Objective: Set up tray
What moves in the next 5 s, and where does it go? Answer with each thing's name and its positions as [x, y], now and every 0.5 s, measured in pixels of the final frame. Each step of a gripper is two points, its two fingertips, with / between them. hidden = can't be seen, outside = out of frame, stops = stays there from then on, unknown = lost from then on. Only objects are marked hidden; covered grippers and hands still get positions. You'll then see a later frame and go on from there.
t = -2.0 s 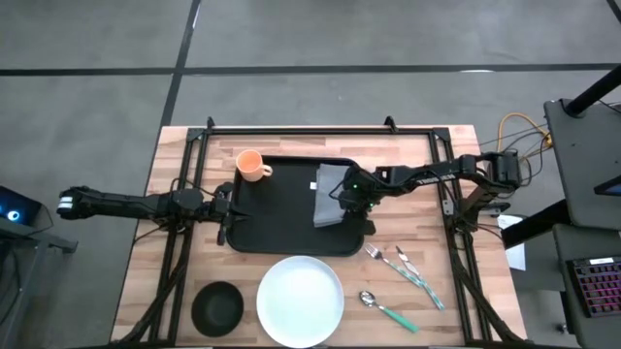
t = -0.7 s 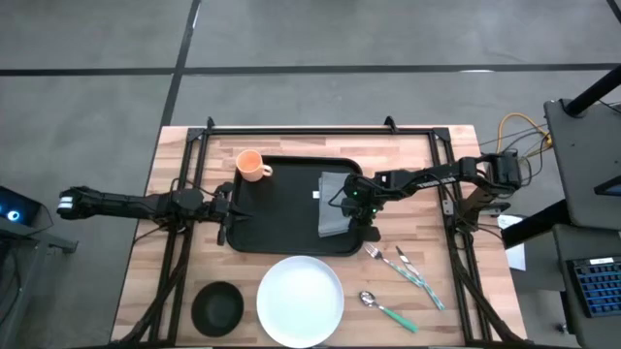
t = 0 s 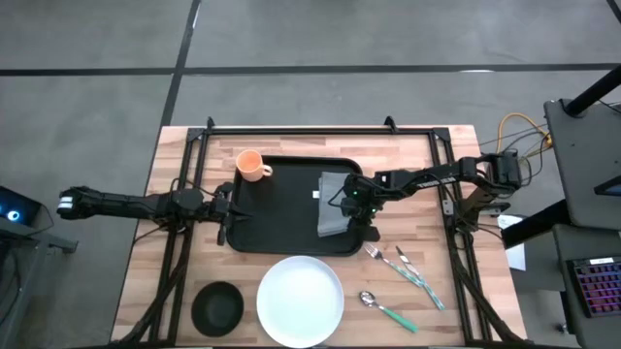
robot's left gripper: [253, 217]/[253, 217] [253, 217]/[253, 217] [253, 217]/[253, 217] [253, 217]/[253, 217] [253, 217]/[253, 217] [253, 217]/[253, 217] [252, 222]/[252, 222] [251, 228]/[251, 228] stops
robot's right gripper: [347, 230]/[347, 230] [352, 231]/[352, 231] [352, 234]/[351, 229] [351, 235]/[348, 226] [334, 234]/[331, 225] [348, 239]/[343, 230] [372, 236]/[366, 225] [385, 230]/[379, 220] [385, 228]/[380, 216] [387, 227]/[383, 217] [394, 226]/[390, 216]

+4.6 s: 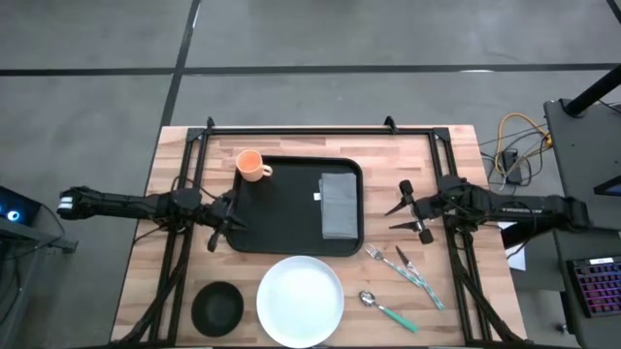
robot's left gripper: [251, 229]/[251, 229] [251, 227]/[251, 227] [251, 225]/[251, 225] [251, 225]/[251, 225] [251, 225]/[251, 225] [251, 222]/[249, 228] [256, 218]/[251, 230] [273, 231]/[270, 243] [277, 249]/[276, 262] [274, 256]/[276, 268] [266, 263]/[269, 275]
robot's right gripper: [389, 227]/[385, 216] [395, 224]/[391, 213] [390, 210]/[389, 200] [389, 206]/[389, 196] stops

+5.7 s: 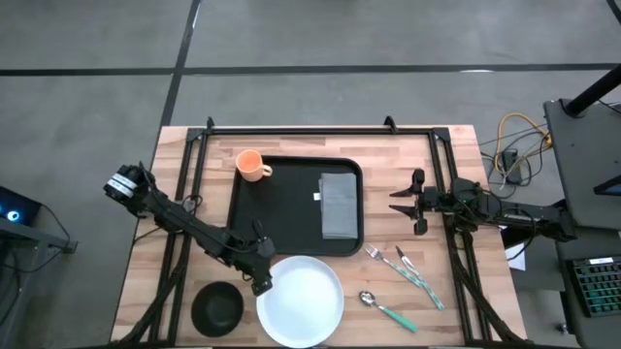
white plate: [300, 302] [300, 302] [300, 302] [298, 302] [296, 302] [297, 302] [295, 293] [288, 271] [281, 250] [276, 242] [272, 234]
robot's left gripper: [270, 266]/[273, 278] [271, 267]/[275, 279] [273, 270]/[275, 278] [273, 269]/[275, 275] [275, 272]/[275, 272] [281, 272]/[281, 272] [276, 262]/[276, 262] [266, 236]/[266, 236] [264, 215]/[264, 215] [254, 208]/[254, 208] [252, 205]/[252, 205]

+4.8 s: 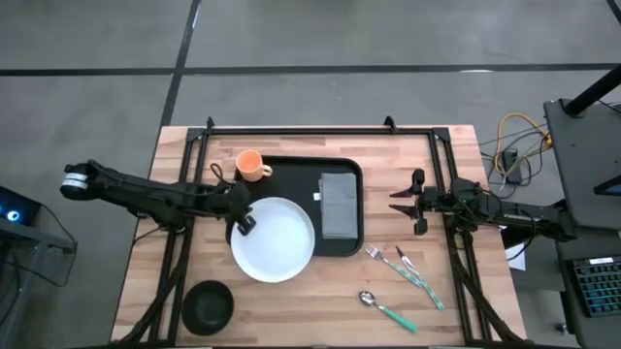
white plate: [273, 239] [270, 226] [270, 216] stops
robot's left gripper: [254, 207]/[254, 207] [248, 197]/[248, 197] [246, 190]/[246, 190] [244, 188]/[244, 188] [243, 190]/[243, 190] [241, 189]/[245, 192] [243, 190]/[248, 195] [257, 191]/[260, 197] [260, 226]/[259, 235] [253, 252]/[252, 261] [256, 275]/[255, 285]

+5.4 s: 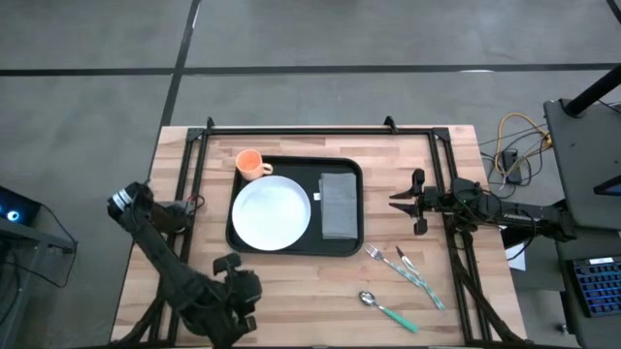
black bowl: [208, 307] [208, 307] [208, 307] [208, 307] [208, 307] [209, 303] [218, 287] [228, 269] [241, 242] [255, 221] [262, 212]
robot's left gripper: [257, 284]/[259, 295] [240, 302]/[244, 312] [234, 308]/[239, 316] [230, 308]/[236, 315] [230, 309]/[236, 316] [232, 312]/[234, 314] [236, 311]/[236, 311] [241, 292]/[241, 292] [254, 266]/[254, 266] [269, 244]/[269, 244] [277, 233]/[277, 233]

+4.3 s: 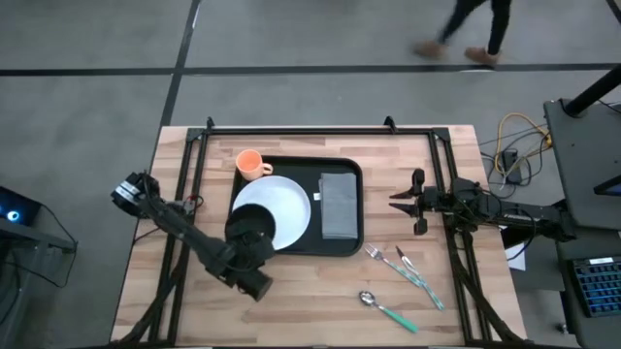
black bowl: [250, 227] [262, 213] [262, 211] stops
robot's left gripper: [263, 251]/[263, 251] [274, 236]/[274, 236] [275, 228]/[275, 228] [277, 226]/[277, 226] [275, 225]/[275, 225] [278, 224]/[279, 227] [282, 222]/[283, 226] [295, 216]/[297, 220] [300, 227]/[300, 231] [289, 220]/[290, 224] [265, 222]/[264, 227]

